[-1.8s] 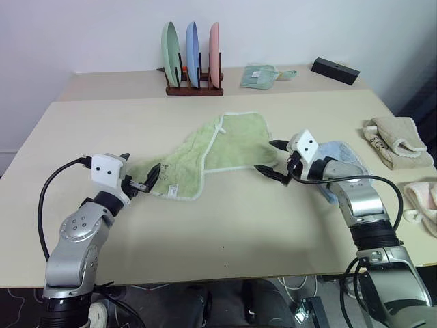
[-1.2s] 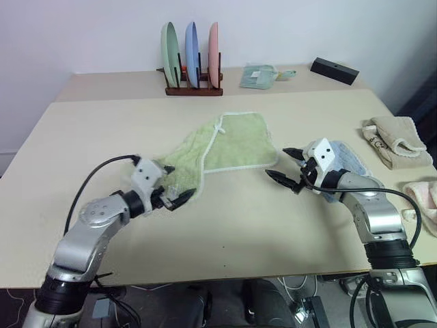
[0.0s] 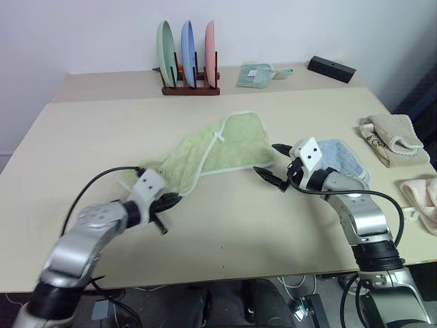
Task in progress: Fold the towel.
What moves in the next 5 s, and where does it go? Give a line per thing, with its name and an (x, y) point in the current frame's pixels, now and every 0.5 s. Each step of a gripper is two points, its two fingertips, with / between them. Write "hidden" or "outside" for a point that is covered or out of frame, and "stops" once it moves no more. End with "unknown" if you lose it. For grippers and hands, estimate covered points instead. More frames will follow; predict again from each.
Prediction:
green towel: (201, 154) (191, 169) (185, 174) (183, 174) (183, 174) (182, 173) (184, 171) (184, 136) (186, 115) (198, 187) (194, 184)
left gripper: (179, 194)/(182, 197) (131, 206)/(134, 208) (117, 199)/(120, 201) (122, 195)/(126, 197) (125, 194)/(128, 196) (126, 193)/(130, 195) (125, 192)/(128, 194) (92, 117)/(95, 120) (90, 128)/(93, 131) (104, 211)/(108, 214) (104, 180)/(108, 183)
right gripper: (272, 146)/(253, 167) (261, 139)/(250, 166) (257, 140)/(252, 168) (252, 135)/(251, 162) (246, 136)/(245, 163) (245, 131)/(246, 158) (251, 138)/(253, 147) (281, 96)/(282, 99) (290, 96)/(290, 100) (299, 192)/(299, 196) (283, 157)/(283, 162)

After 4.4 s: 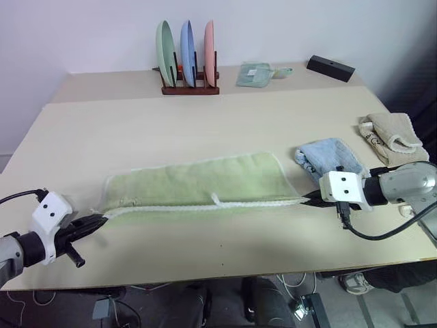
green towel: (198, 188) (195, 184) (189, 182) (187, 182) (188, 182) (190, 182) (195, 180) (209, 179) (210, 180) (206, 182) (204, 182)
left gripper: (104, 215)/(108, 219) (104, 180)/(108, 183) (102, 180)/(110, 185) (89, 163)/(113, 173) (149, 159)/(172, 179) (200, 167)/(217, 194) (199, 175)/(217, 202) (194, 172)/(212, 197) (188, 171)/(207, 196) (182, 172)/(201, 195) (176, 176)/(196, 198)
right gripper: (302, 197)/(301, 202) (284, 158)/(284, 162) (275, 151)/(274, 159) (292, 133)/(283, 155) (285, 164)/(282, 178) (266, 175)/(270, 180) (275, 170)/(277, 174) (266, 165)/(268, 168) (257, 164)/(254, 175) (250, 165)/(240, 187) (240, 167)/(236, 179)

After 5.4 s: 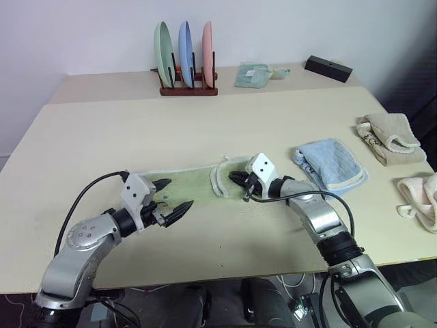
green towel: (204, 182) (204, 182) (197, 182) (164, 181) (157, 180) (177, 180) (179, 181) (178, 182) (177, 184) (178, 186) (180, 186)
left gripper: (172, 180)/(193, 201) (151, 189)/(161, 200) (134, 184)/(136, 190) (106, 175)/(109, 179) (128, 174)/(130, 176) (185, 182)/(193, 188) (163, 174)/(175, 181) (155, 171)/(161, 173) (162, 176)/(166, 178) (154, 178)/(158, 181) (155, 185)/(157, 187)
right gripper: (229, 173)/(229, 176) (228, 152)/(221, 176) (224, 146)/(216, 180) (224, 152)/(214, 186) (226, 156)/(216, 189) (230, 157)/(220, 189) (229, 157)/(223, 176) (201, 166)/(200, 170) (189, 170)/(187, 177) (202, 161)/(196, 181) (214, 153)/(203, 186)

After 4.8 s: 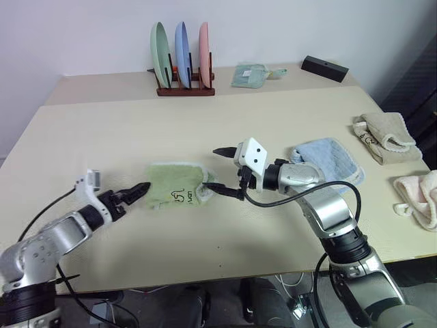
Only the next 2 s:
green towel: (180, 185) (181, 187) (128, 183) (60, 178) (70, 173)
left gripper: (149, 182)/(150, 184) (165, 189)/(166, 191) (116, 183)/(118, 185) (55, 174)/(58, 176) (65, 195)/(86, 187)
right gripper: (212, 151)/(202, 183) (216, 155)/(206, 189) (218, 156)/(209, 190) (219, 157)/(210, 191) (240, 152)/(228, 181)

